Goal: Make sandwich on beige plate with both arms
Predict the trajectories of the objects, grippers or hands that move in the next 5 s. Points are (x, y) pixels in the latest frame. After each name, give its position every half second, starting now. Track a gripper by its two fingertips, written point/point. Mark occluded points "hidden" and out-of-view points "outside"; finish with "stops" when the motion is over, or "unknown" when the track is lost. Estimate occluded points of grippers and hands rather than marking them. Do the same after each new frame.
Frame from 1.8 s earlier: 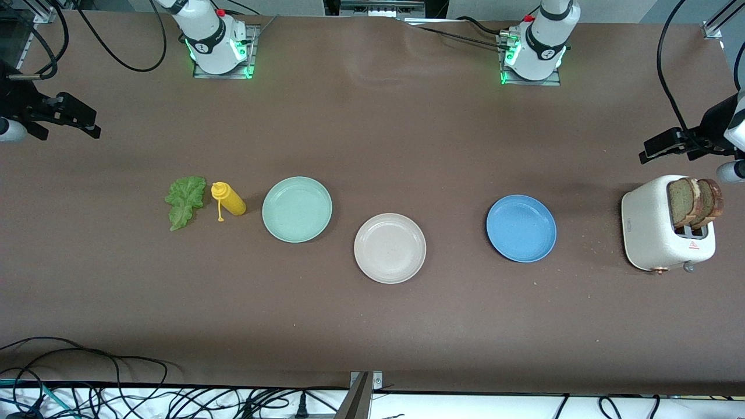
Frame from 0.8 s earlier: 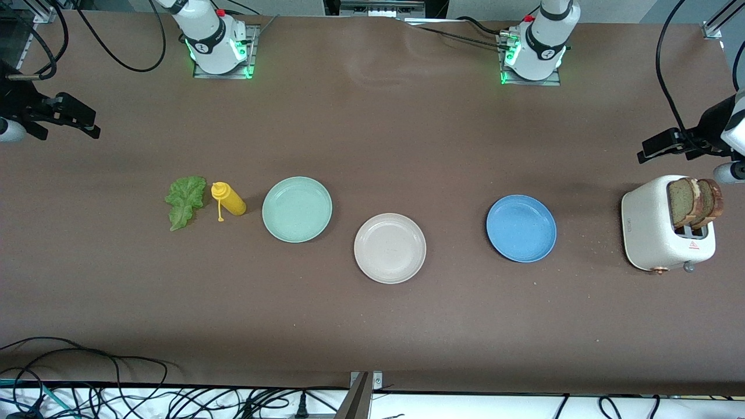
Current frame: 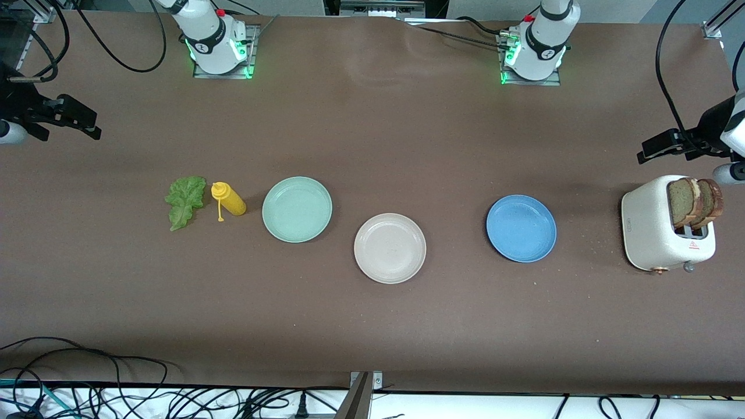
robot's left gripper: (640, 158)/(684, 155) (640, 159)/(683, 156) (639, 159)/(683, 156) (638, 160)/(682, 157) (639, 160)/(682, 157) (636, 160)/(680, 157) (635, 161)/(679, 158) (635, 161)/(679, 158) (635, 161)/(679, 158) (637, 162)/(680, 158) (654, 178)/(691, 169)

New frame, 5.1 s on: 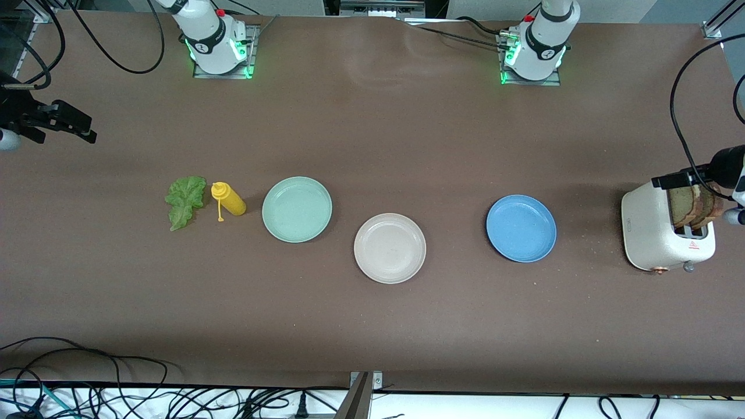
bread slice: (681, 203) (681, 203) (681, 203) (681, 203) (681, 203) (681, 203) (681, 203) (681, 203) (687, 204) (683, 206) (634, 207)
robot's left gripper: (655, 181)/(691, 172) (669, 193)/(709, 183) (673, 201)/(715, 196) (676, 204)/(718, 201) (666, 206)/(707, 202) (663, 203)/(701, 201) (676, 195)/(707, 193) (687, 192)/(694, 191) (690, 192)/(695, 192) (726, 185)/(729, 185) (665, 185)/(668, 186)

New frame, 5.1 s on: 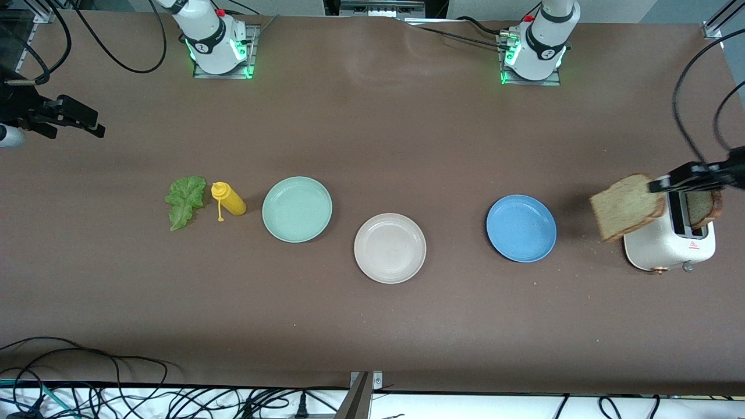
bread slice: (627, 207) (518, 215) (462, 231) (418, 243) (396, 247) (389, 245) (384, 243) (383, 242) (387, 244) (391, 246) (395, 248)
robot's left gripper: (650, 188)/(652, 189) (537, 204)/(538, 205) (484, 219)/(485, 220) (433, 229)/(434, 230) (405, 235)/(406, 235) (401, 234)/(402, 235) (393, 229)/(395, 230) (391, 228)/(396, 229) (393, 229)/(411, 232) (406, 232)/(426, 236) (444, 228)/(469, 234)

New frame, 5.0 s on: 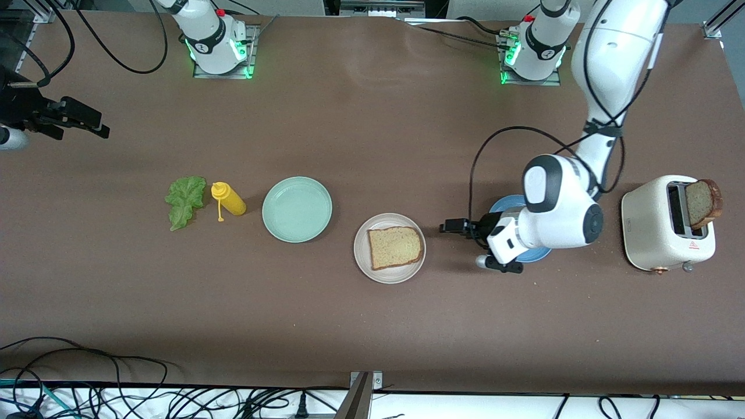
green lettuce leaf: (185, 200) (185, 200) (185, 200) (185, 200) (185, 200) (185, 200) (186, 199) (181, 202) (166, 200) (169, 185) (258, 198)
robot's left gripper: (441, 228)/(465, 234) (494, 230)/(523, 233) (567, 225)/(601, 227) (589, 219)/(626, 220) (614, 214)/(653, 214) (612, 214)/(651, 214) (612, 214)/(651, 214) (628, 222)/(670, 222) (638, 201)/(684, 200) (626, 185)/(670, 185) (624, 171)/(668, 171)
robot's right gripper: (63, 135)/(105, 134) (67, 147)/(109, 145) (72, 157)/(113, 155) (106, 181)/(142, 180) (139, 198)/(170, 198) (156, 195)/(184, 196) (172, 199)/(188, 200) (174, 205)/(176, 206) (159, 202)/(161, 202) (157, 185)/(159, 185) (257, 197)/(259, 198)

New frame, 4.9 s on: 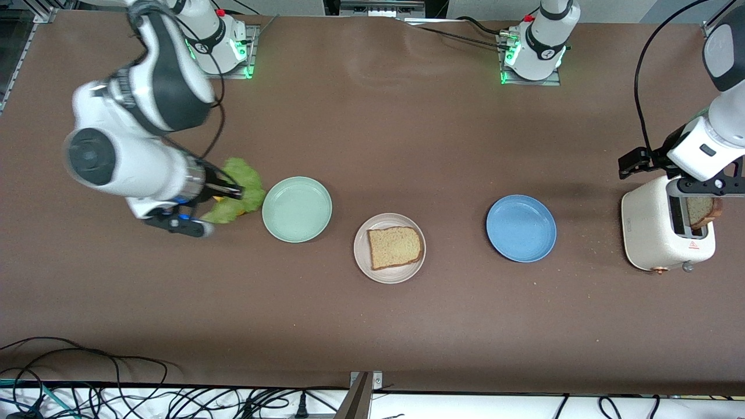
green lettuce leaf: (236, 192) (320, 215) (374, 232) (382, 235) (380, 230) stops
robot's left gripper: (622, 175)/(666, 175) (628, 162)/(672, 162) (637, 160)/(682, 162) (633, 166)/(677, 169) (640, 168)/(685, 171) stops
robot's right gripper: (228, 191)/(230, 192) (321, 220)/(322, 221) (383, 240)/(383, 241) (382, 231)/(392, 247) (351, 212)/(374, 230) (305, 201)/(338, 213) (226, 183)/(264, 186) (163, 175)/(203, 167) (133, 182)/(159, 161) (155, 200)/(161, 172) (186, 218)/(184, 185)

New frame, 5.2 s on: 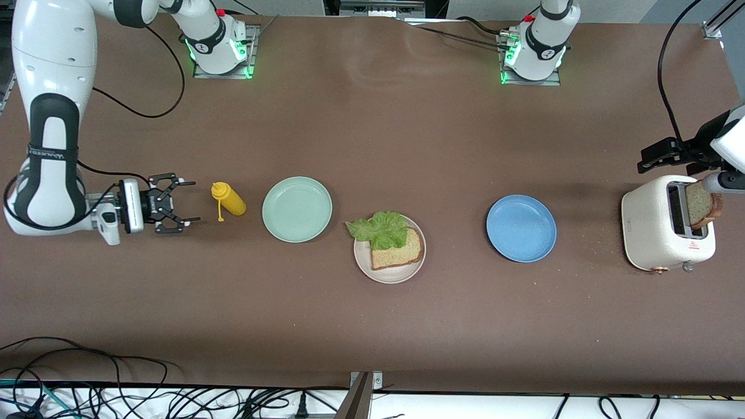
yellow mustard bottle: (228, 198) (228, 198) (232, 202) (242, 214) (264, 224) (300, 218) (316, 200) (324, 198) (322, 201) (318, 207) (298, 214)
robot's right gripper: (200, 216)/(196, 184) (231, 210)/(225, 180) (241, 202)/(239, 189) (243, 207)/(242, 202) (275, 226)/(275, 224) (298, 217)/(299, 215) (321, 200)/(321, 198) (320, 204)/(320, 203) (319, 203)/(320, 201) (331, 203)/(332, 200) (309, 214)/(310, 212)

